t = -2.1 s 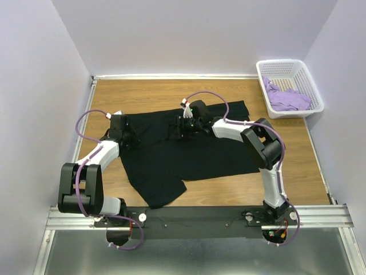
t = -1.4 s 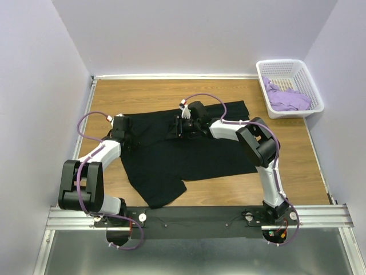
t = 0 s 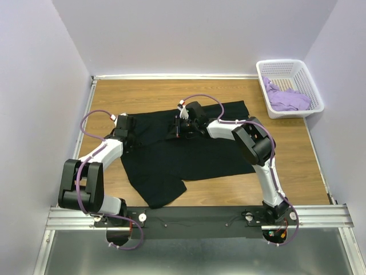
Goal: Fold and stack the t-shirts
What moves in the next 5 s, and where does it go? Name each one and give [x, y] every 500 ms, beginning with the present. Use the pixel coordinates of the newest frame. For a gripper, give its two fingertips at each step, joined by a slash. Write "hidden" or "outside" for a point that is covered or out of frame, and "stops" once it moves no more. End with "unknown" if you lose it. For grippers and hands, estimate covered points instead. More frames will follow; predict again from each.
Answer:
robot's left gripper: [137, 146]/[137, 146] [140, 147]/[140, 147] [143, 148]/[143, 148] [143, 151]/[143, 151] [136, 149]/[145, 143] [117, 122]/[125, 115] [121, 121]/[125, 118] [121, 116]/[121, 116] [107, 109]/[117, 101] [122, 131]/[134, 126] [119, 131]/[131, 126]
robot's right gripper: [165, 138]/[167, 138] [166, 138]/[166, 138] [169, 137]/[169, 137] [171, 137]/[171, 137] [174, 132]/[181, 133] [225, 100]/[231, 104] [229, 107]/[235, 111] [234, 109]/[241, 113] [224, 111]/[232, 111] [199, 116]/[203, 113] [199, 121]/[201, 119]

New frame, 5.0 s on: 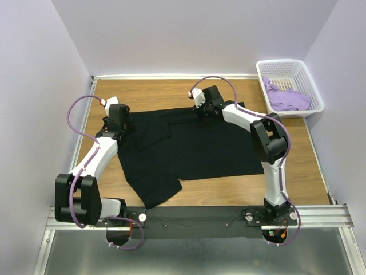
black t-shirt: [185, 149] [185, 149] [185, 149] [185, 149] [185, 149] [185, 149] [185, 149] [185, 149] [185, 149] [186, 147] [187, 142]
robot's left gripper: [119, 131]/[131, 126] [119, 131]/[131, 126] [120, 131]/[131, 126] [120, 131]/[131, 126] [120, 131]/[131, 126] [120, 131]/[131, 126] [120, 131]/[131, 126] [120, 131]/[131, 126] [123, 135]/[134, 130] [130, 133]/[140, 129] [138, 120]/[147, 116]
robot's right gripper: [199, 121]/[201, 118] [198, 121]/[201, 119] [198, 120]/[200, 118] [199, 119]/[199, 119] [199, 119]/[199, 119] [200, 120]/[200, 120] [200, 122]/[201, 122] [212, 115]/[218, 113] [233, 120]/[240, 122] [228, 119]/[238, 121] [227, 109]/[236, 111]

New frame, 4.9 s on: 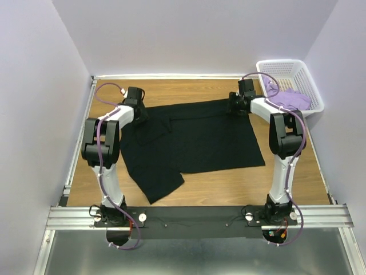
black t-shirt: [187, 143] [188, 130] [188, 130] [188, 130] [188, 130] [188, 130] [188, 130] [188, 130] [187, 130] [185, 127] [183, 121]
robot's left gripper: [137, 123]/[146, 119] [136, 109]/[147, 104] [118, 141]/[131, 134] [123, 157]/[132, 151] [126, 157]/[134, 153] [132, 153]/[132, 153] [132, 153]/[132, 153] [132, 153]/[132, 153] [132, 153]/[132, 153] [126, 150]/[126, 150] [125, 133]/[125, 133]
robot's right gripper: [226, 112]/[236, 114] [227, 102]/[240, 105] [238, 118]/[254, 122] [240, 136]/[256, 141] [240, 137]/[256, 142] [249, 141]/[265, 146] [260, 148]/[271, 154] [256, 152]/[266, 157] [260, 153]/[260, 153] [260, 142]/[260, 142] [257, 126]/[257, 126]

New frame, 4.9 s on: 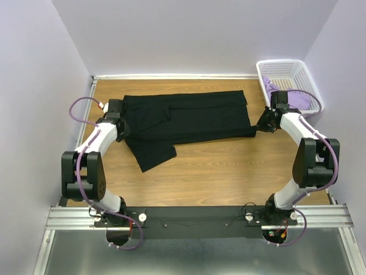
black t-shirt: [184, 122] [182, 119] [182, 117] [181, 117] [181, 117] [180, 116] stops
robot's left gripper: [125, 136]/[125, 136] [124, 129]/[124, 129] [124, 127]/[124, 127] [124, 128]/[124, 128] [123, 127]/[123, 127] [123, 123]/[123, 123] [123, 125]/[123, 125] [122, 127]/[122, 127] [121, 127]/[122, 126] [113, 118]/[123, 111] [129, 157]/[139, 152]
robot's right gripper: [258, 129]/[258, 129] [256, 122]/[256, 122] [255, 118]/[255, 118] [253, 121]/[253, 121] [252, 116]/[252, 116] [250, 118]/[250, 118] [249, 117]/[249, 117] [246, 115]/[246, 115] [243, 111]/[247, 113] [220, 101]/[233, 103] [174, 140]/[184, 139]

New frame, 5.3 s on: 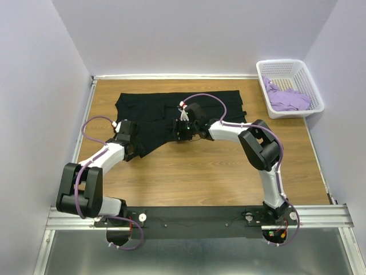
black t-shirt: [178, 116] [178, 116] [178, 114] [179, 112] [179, 112] [179, 112] [179, 112] [179, 112] [179, 112] [181, 116] [184, 128]
robot's left gripper: [134, 156]/[143, 151] [140, 151]/[140, 151] [138, 137]/[138, 137] [134, 111]/[134, 111] [136, 102]/[136, 102] [135, 100]/[135, 100] [136, 94]/[137, 94] [122, 99]/[133, 93] [120, 120]/[123, 118] [118, 135]/[120, 133] [116, 156]/[120, 150]
robot's right gripper: [166, 140]/[176, 140] [164, 138]/[172, 138] [166, 135]/[166, 135] [165, 116]/[165, 116] [166, 112]/[166, 112] [164, 112]/[171, 112] [179, 112]/[191, 110] [206, 121]/[219, 120] [229, 117]/[239, 120] [239, 124]/[247, 129] [244, 141]/[252, 146]

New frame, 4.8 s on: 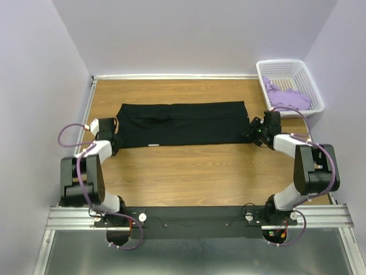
black t-shirt: [183, 124] [185, 133] stops
robot's left gripper: [118, 147]/[120, 144] [115, 138]/[123, 130] [135, 139]/[144, 133] [133, 147]/[141, 140] [133, 150]/[140, 143] [133, 150]/[140, 143] [126, 126]/[138, 119] [140, 116]/[150, 113] [143, 114]/[151, 112] [144, 116]/[150, 114] [146, 115]/[147, 115]
robot's right gripper: [242, 134]/[249, 139] [212, 127]/[223, 128] [163, 127]/[173, 118] [157, 130]/[163, 121] [161, 123]/[163, 121] [163, 115]/[163, 115] [176, 118]/[181, 116] [188, 129]/[195, 127] [196, 135]/[203, 133] stops

